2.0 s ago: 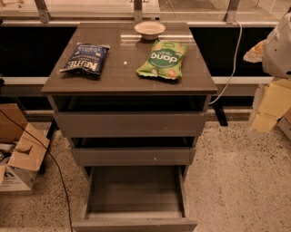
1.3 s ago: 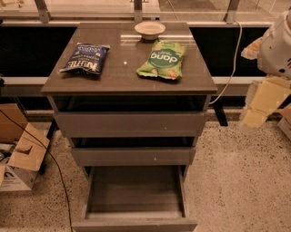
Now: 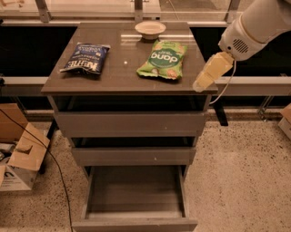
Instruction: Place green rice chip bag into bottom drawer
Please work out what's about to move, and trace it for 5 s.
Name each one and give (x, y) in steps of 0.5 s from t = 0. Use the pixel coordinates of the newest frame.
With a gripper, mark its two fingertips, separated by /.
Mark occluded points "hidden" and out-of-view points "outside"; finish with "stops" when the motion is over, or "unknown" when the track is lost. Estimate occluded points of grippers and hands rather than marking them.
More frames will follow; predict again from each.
robot gripper: (198, 90)/(195, 86) (194, 89)/(192, 85) (181, 84)/(178, 80) (162, 76)/(159, 72) (152, 72)/(150, 68) (146, 70)/(145, 65) (146, 69)/(146, 64) (148, 68)/(148, 62) stops

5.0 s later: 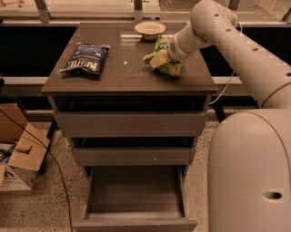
green rice chip bag: (166, 56) (166, 57) (165, 58) (163, 59) (162, 59) (164, 58) (165, 56) (170, 55) (183, 55) (192, 63) (203, 84)
robot gripper: (150, 68)/(150, 61) (149, 69)/(149, 63) (148, 69)/(147, 64) (148, 69)/(147, 64) (151, 70)/(150, 63) (154, 69)/(155, 61) (160, 66)/(161, 58) (166, 60)/(166, 53) (178, 57)/(176, 51) (189, 65)/(189, 58) (206, 86)/(206, 78)

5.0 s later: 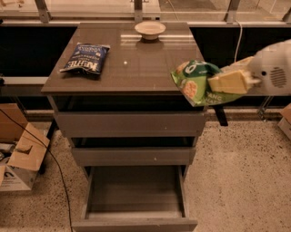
green rice chip bag: (203, 84) (203, 117) (196, 150) (192, 164) (181, 169) (167, 178) (151, 188) (141, 192) (135, 194) (131, 196) (127, 198)
robot gripper: (206, 86)/(206, 78) (207, 119)/(208, 112) (200, 150)/(202, 146) (196, 162)/(197, 159) (185, 167)/(187, 164) (170, 175)/(172, 172) (154, 185)/(155, 182) (144, 190)/(145, 187) (136, 192)/(138, 190) (130, 193)/(132, 191) (126, 195)/(127, 194)

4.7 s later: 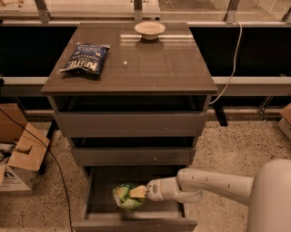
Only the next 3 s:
green rice chip bag: (129, 196) (126, 199) (123, 202) (120, 204) (119, 204) (116, 205) (110, 206)
robot gripper: (128, 194)/(130, 192) (125, 196)/(126, 196) (121, 198)/(123, 199) (119, 200)/(121, 203) (117, 199)/(120, 204) (115, 199)/(119, 206) (112, 197)/(118, 210)

